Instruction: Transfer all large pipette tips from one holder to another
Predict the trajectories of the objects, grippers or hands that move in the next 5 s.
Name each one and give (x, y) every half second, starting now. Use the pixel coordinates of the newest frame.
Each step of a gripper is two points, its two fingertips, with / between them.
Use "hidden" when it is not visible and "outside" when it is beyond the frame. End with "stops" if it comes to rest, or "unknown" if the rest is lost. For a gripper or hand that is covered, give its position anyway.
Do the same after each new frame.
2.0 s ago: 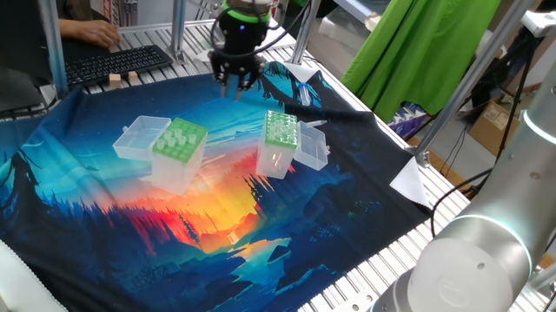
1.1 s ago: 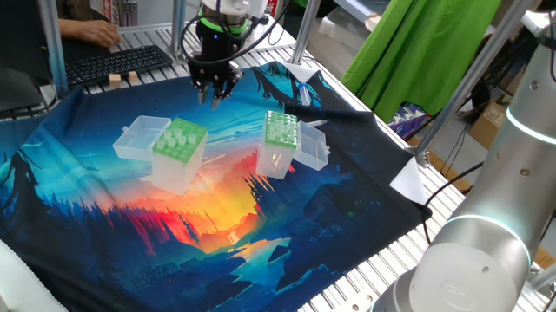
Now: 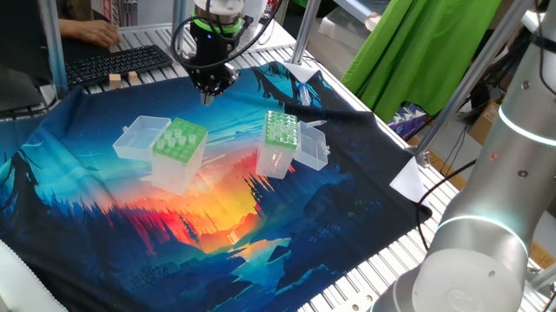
gripper: (207, 103)/(207, 103) (208, 103)/(208, 103) (206, 103)/(207, 103) (196, 106)/(204, 110) (187, 115)/(200, 124) (184, 124)/(197, 133) (184, 128)/(197, 137) (187, 129)/(199, 139) (189, 132)/(200, 140) (189, 133)/(195, 138) (188, 132)/(194, 137)

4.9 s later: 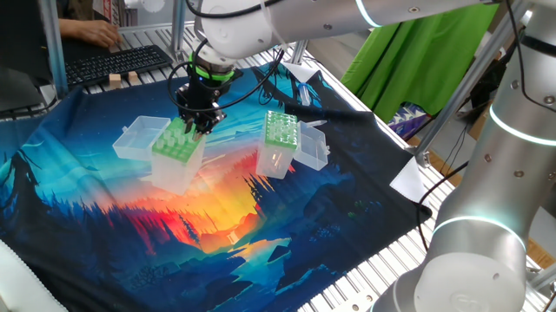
large clear pipette tip: (189, 156) (188, 155) (188, 155) (188, 153) (189, 146) (190, 136) (193, 116) (197, 102) (207, 88) (217, 75) (223, 71)
gripper: (188, 132)/(194, 137) (190, 133)/(193, 136) (189, 133)/(192, 136) (189, 132)/(192, 134) (190, 125)/(193, 127) (191, 112)/(195, 114) (194, 91)/(198, 93) (196, 77)/(200, 79) (207, 68)/(211, 69) (218, 60)/(222, 61) (221, 57)/(225, 58)

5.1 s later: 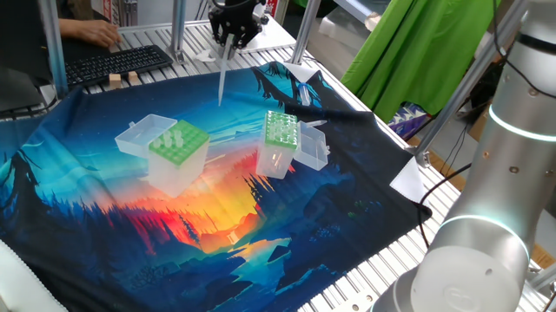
large clear pipette tip: (224, 70) (224, 70) (226, 70) (226, 70) (226, 69) (229, 69) (242, 74) (261, 75) (278, 82) (287, 90) (293, 92)
gripper: (222, 57)/(226, 58) (223, 57)/(227, 58) (223, 57)/(227, 58) (223, 57)/(227, 58) (223, 57)/(227, 58) (226, 57)/(230, 57) (244, 60)/(248, 60) (263, 62)/(267, 62) (279, 68)/(283, 68) (290, 74)/(293, 74) (295, 78)/(299, 78)

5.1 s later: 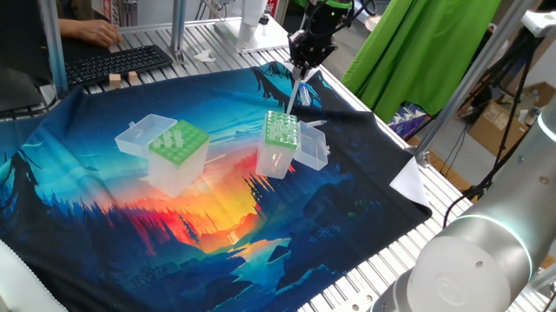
gripper: (295, 78)/(299, 78) (295, 76)/(298, 76) (295, 76)/(298, 76) (295, 77)/(299, 77) (296, 74)/(299, 75) (300, 76)/(303, 77) (302, 79)/(306, 79) (302, 79)/(305, 79) (301, 82)/(304, 82) (300, 85)/(303, 85) (299, 90)/(302, 90)

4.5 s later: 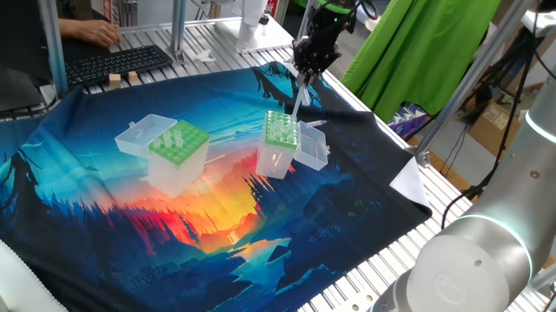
large clear pipette tip: (299, 100) (298, 102) (296, 110) (288, 143) stops
gripper: (300, 85)/(303, 85) (299, 90)/(302, 90) (298, 90)/(302, 90) (291, 89)/(303, 90) (286, 93)/(287, 93) (278, 97)/(278, 97) (278, 97)/(278, 97) (278, 96)/(278, 96) (278, 97)/(278, 97) (277, 96)/(277, 96) (266, 101)/(266, 101)

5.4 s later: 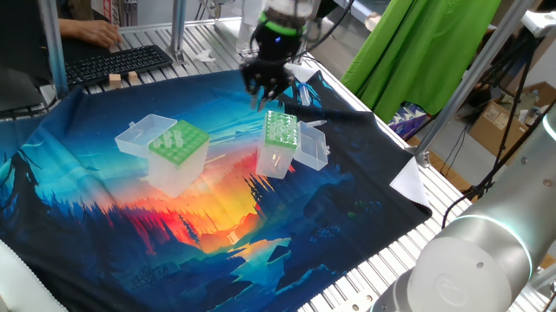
gripper: (253, 109)/(254, 109) (226, 115)/(234, 117) (212, 121)/(220, 124) (207, 124)/(215, 127) (210, 125)/(212, 126) (211, 126)/(211, 126) (211, 126)/(211, 126) (211, 126)/(211, 126) (198, 128)/(206, 130) (186, 128)/(194, 130) (179, 127)/(187, 130)

